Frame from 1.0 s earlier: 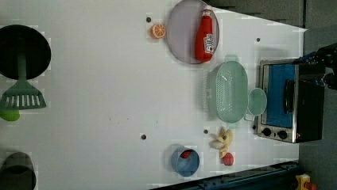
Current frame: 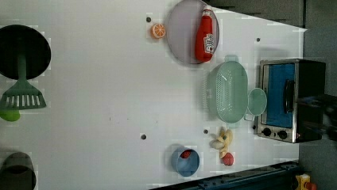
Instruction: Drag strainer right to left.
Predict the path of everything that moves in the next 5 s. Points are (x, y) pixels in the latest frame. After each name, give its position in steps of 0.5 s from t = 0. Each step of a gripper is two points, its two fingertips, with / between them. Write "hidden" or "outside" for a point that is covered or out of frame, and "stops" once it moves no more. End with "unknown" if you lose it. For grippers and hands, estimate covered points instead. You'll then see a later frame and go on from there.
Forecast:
green oval strainer: (227, 92) (227, 92) (227, 93) (225, 96) (219, 97) (208, 96) (199, 98) (187, 101) (169, 101) (150, 100) (138, 102)
black robot gripper: (296, 101)/(301, 124) (249, 95)/(255, 117) (219, 87)/(222, 108) (215, 90)/(217, 111) (208, 90)/(209, 112) (197, 88)/(198, 111) (186, 87)/(187, 112) (172, 90)/(174, 115) (154, 89)/(157, 115) (134, 88)/(136, 114) (116, 91)/(119, 119)

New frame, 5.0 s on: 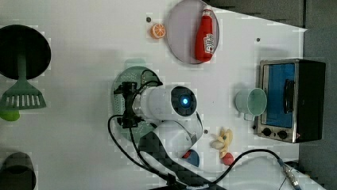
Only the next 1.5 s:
green oval strainer: (137, 102) (134, 104) (130, 102) (127, 100)
black robot gripper: (115, 92)/(118, 119) (113, 93)/(116, 121) (119, 95)/(124, 123) (123, 96)/(130, 124)

